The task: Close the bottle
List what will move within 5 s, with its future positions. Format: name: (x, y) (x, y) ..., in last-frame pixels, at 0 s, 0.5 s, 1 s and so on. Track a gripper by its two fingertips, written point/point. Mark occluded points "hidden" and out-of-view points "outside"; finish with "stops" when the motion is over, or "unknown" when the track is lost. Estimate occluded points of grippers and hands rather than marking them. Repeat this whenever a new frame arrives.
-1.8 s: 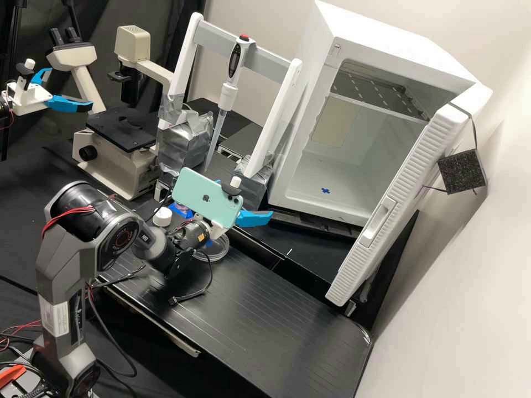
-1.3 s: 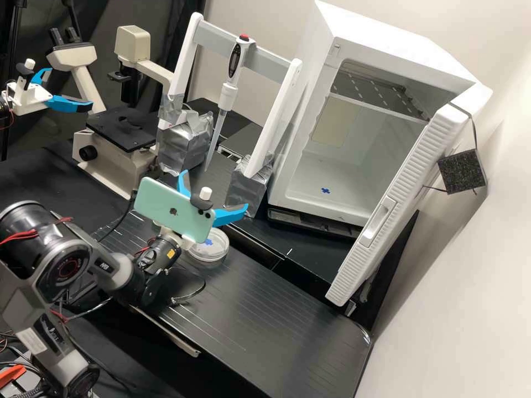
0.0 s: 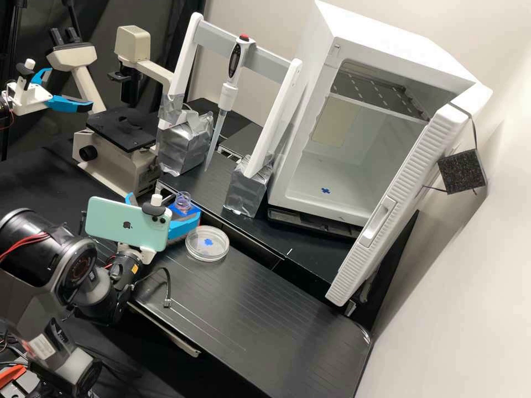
white bottle cap: (163, 217) (163, 217) (163, 217) (163, 217) hidden hidden hidden hidden (182, 186) (189, 182) hidden
robot's right gripper: (200, 216)/(131, 196) (171, 202)/(158, 199) (169, 202)/(156, 198) (168, 201)/(155, 198) (177, 208)/(164, 204) (179, 209)/(166, 204) (179, 209)/(167, 204) (186, 200)/(173, 195) (194, 170)/(181, 166) (198, 179)/(186, 174) (193, 182)/(181, 178)

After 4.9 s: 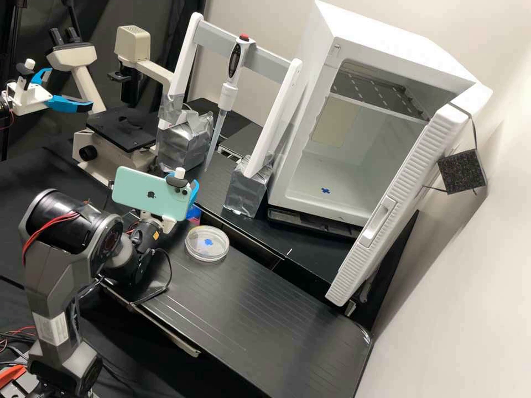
robot's right gripper: (193, 181)/(181, 176) (194, 186)/(182, 182) (200, 190)/(188, 185) (198, 188)/(186, 183) (184, 184)/(171, 180) (194, 185)/(182, 181) (192, 182)/(179, 178) (199, 189)/(186, 185) (190, 189)/(177, 185) (194, 186)/(181, 181) (197, 184)/(185, 179)

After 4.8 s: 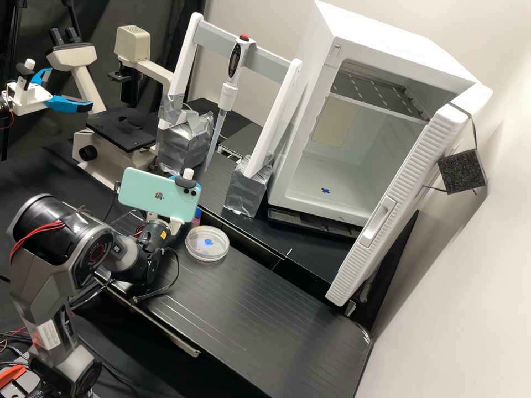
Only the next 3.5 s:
robot's right gripper: (196, 184)/(184, 180) (193, 187)/(181, 183) (192, 188)/(180, 184) (197, 184)/(184, 180) (197, 184)/(185, 180) (218, 203)/(154, 180) (216, 204)/(151, 182) (217, 203)/(148, 180)

